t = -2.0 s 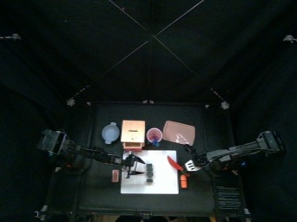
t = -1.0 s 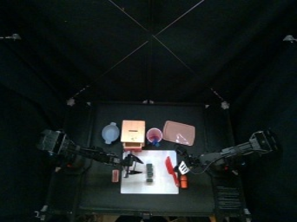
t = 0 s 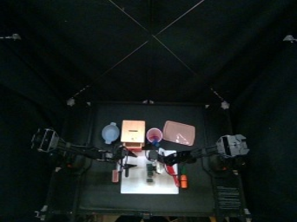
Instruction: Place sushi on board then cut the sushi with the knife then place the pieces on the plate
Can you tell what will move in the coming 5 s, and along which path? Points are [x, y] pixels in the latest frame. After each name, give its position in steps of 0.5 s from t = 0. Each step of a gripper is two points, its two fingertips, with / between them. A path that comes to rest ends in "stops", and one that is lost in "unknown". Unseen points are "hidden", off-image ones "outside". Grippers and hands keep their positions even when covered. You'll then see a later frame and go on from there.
dark green sushi piece: [149, 166] [149, 166] [158, 161] [169, 152] [172, 131] [169, 132] stops
dark green sushi piece: [149, 171] [149, 171] [149, 171] [149, 171] [149, 171] [149, 171] [149, 171] [149, 171] [149, 171] [152, 169] [164, 159]
right gripper: [151, 163]/[152, 172] [150, 164]/[150, 169] [158, 159]/[158, 164] [169, 149]/[168, 154] [172, 129]/[170, 134] [170, 130]/[167, 135] [171, 135]/[169, 143] [166, 159]/[165, 168] [156, 164]/[156, 171] [151, 167]/[152, 172] [164, 156]/[163, 161]

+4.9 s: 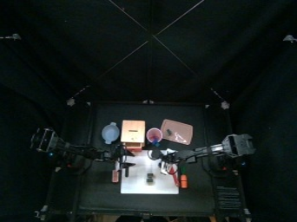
dark green sushi piece: [161, 165] [176, 135] [175, 130] stops
dark green sushi piece: [150, 176] [150, 176] [150, 176] [150, 176] [150, 176] [150, 176] [150, 176] [151, 174] [155, 170] [167, 153] [178, 136]
left gripper: [135, 156]/[135, 165] [135, 156]/[135, 165] [133, 156]/[133, 165] [133, 156]/[133, 165] [134, 156]/[135, 165] [136, 156]/[136, 165] [134, 156]/[133, 164] [129, 157]/[128, 163] stops
right gripper: [161, 163]/[160, 167] [177, 133]/[175, 137] [177, 128]/[174, 132] [179, 127]/[176, 134] [168, 145]/[167, 152] [157, 162]/[158, 169] [150, 173]/[151, 179] [151, 172]/[152, 176] [155, 167]/[155, 172] [167, 150]/[166, 155] [179, 133]/[176, 138]

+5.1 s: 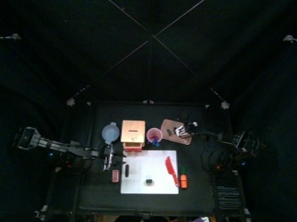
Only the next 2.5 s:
dark green sushi piece: [149, 181] [149, 181] [150, 182] [159, 170] [173, 150] [184, 133]
right gripper: [181, 129]/[178, 134] [163, 157]/[163, 165] [150, 178]/[152, 184] [158, 168]/[159, 173] [173, 148]/[172, 153] [185, 131]/[183, 136]

